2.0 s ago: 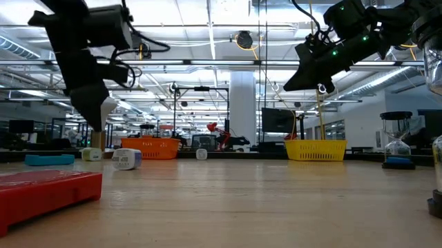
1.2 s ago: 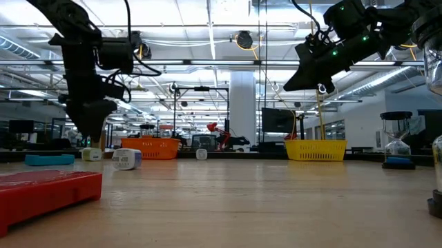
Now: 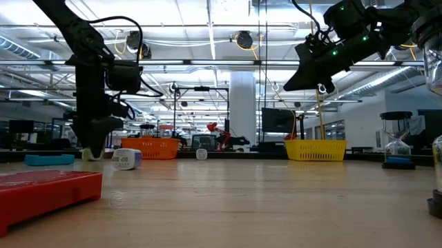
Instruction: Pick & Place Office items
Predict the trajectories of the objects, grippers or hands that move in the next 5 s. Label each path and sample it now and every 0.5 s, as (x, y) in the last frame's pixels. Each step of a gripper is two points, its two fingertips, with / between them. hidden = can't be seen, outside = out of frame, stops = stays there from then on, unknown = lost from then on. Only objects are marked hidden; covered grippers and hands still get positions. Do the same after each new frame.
white USB charger cube: (92, 154) (132, 137) (202, 130) (230, 134) (247, 141) (264, 148) (264, 161) stops
robot's left gripper: (89, 155)/(96, 158) (125, 140)/(131, 140) (205, 129)/(208, 124) (249, 137)/(253, 135) (264, 144)/(269, 144) (263, 147)/(268, 147) (259, 151)/(265, 153) (246, 124)/(246, 126) (180, 100)/(179, 100) (151, 100)/(149, 99) (152, 100)/(150, 99)
robot's right gripper: (284, 88)/(285, 88) (284, 88)/(285, 88) (284, 88)/(285, 88) (284, 88)/(285, 88) (284, 88)/(285, 88) (284, 88)/(285, 88) (284, 88)/(285, 88) (284, 88)/(285, 88) (284, 88)/(285, 89) (281, 79)/(281, 80) (273, 72)/(273, 72)

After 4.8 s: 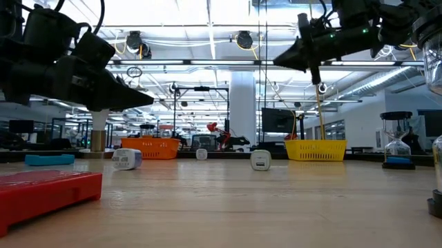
white USB charger cube: (260, 160) (260, 160) (260, 160) (260, 160) (262, 160) (269, 144) hidden hidden hidden hidden hidden
robot's right gripper: (274, 62)/(274, 63) (280, 84)/(281, 85) (266, 104)/(270, 112) (260, 142)/(265, 142) (256, 162)/(259, 158) (260, 158)/(262, 156) (343, 63)/(338, 77) outside outside outside outside

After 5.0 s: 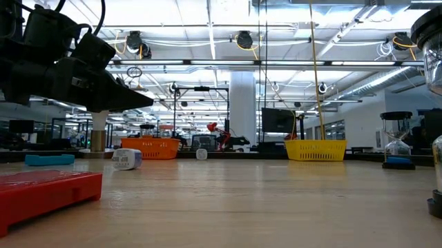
robot's left gripper: (152, 100)/(150, 100) (152, 100)/(150, 100) (152, 100)/(150, 100) (152, 100)/(150, 100) (152, 100)/(150, 100) (152, 100)/(150, 100) (152, 100)/(150, 100) (152, 101)/(150, 99) (152, 101)/(150, 99) (146, 109)/(145, 109) (109, 117)/(109, 117)
robot's right gripper: outside outside outside outside outside outside outside outside outside (384, 67)/(384, 67) (266, 38)/(265, 39)

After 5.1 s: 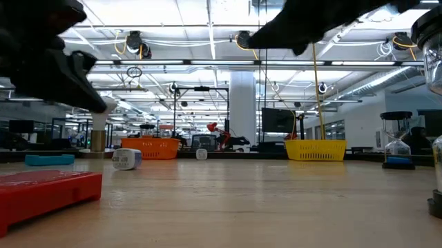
teal whiteboard eraser: (49, 160) (49, 160) (49, 160) (49, 160) (56, 161) (131, 117) (203, 128) (232, 156) (233, 162) stops
robot's left gripper: (105, 109)/(105, 109) (66, 123)/(66, 122) (49, 142)/(58, 146) (46, 154)/(54, 161) (47, 163)/(48, 167) (96, 132)/(95, 134) (211, 125)/(213, 123) (235, 161)/(239, 162) (207, 134)/(206, 135) (157, 113)/(157, 113) (150, 110)/(148, 109)
robot's right gripper: (252, 45)/(252, 45) (229, 63)/(229, 63) (229, 63)/(229, 64) (229, 64)/(230, 64) (229, 64)/(230, 65) (230, 65)/(230, 65) (240, 54)/(240, 54) (247, 52)/(247, 52) (248, 54)/(248, 55) (246, 50)/(246, 50) (243, 62)/(243, 63)

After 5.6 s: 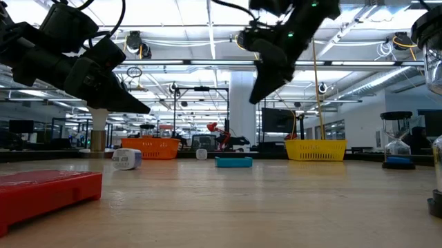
teal whiteboard eraser: (233, 162) (233, 162) (233, 162) (234, 157) (245, 124) (281, 72) (298, 89) hidden hidden hidden hidden
robot's right gripper: (253, 103)/(254, 104) (240, 139)/(241, 140) (230, 154)/(230, 155) (232, 166)/(231, 166) (240, 123)/(241, 125) (277, 70)/(282, 73) (298, 97)/(305, 97) (318, 133)/(326, 132) (320, 141)/(328, 141) (317, 127)/(326, 127) (299, 89)/(300, 89)

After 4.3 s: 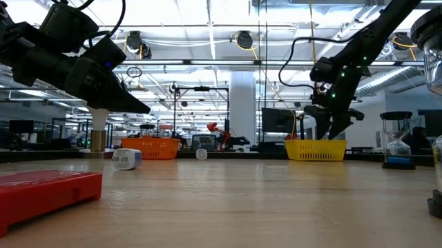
white and purple charger: (127, 159) (127, 159) (127, 159) (127, 159) (127, 159) (127, 159) (127, 159) (127, 159) (127, 159) (141, 150) (195, 116)
robot's left gripper: (150, 110)/(149, 109) (150, 110)/(149, 109) (150, 110)/(149, 109) (154, 98)/(154, 95) (170, 82)/(168, 79) (198, 99)/(197, 97) (184, 115)/(183, 114) (152, 127)/(157, 125) (133, 150)/(144, 151) (130, 169)/(135, 171) (212, 122)/(214, 119)
robot's right gripper: (318, 139)/(329, 140) (311, 98)/(312, 98) (284, 75)/(285, 75) (278, 62)/(278, 62) (287, 37)/(287, 37) (288, 31)/(288, 31) (279, 56)/(279, 56) (280, 52)/(280, 52) stops

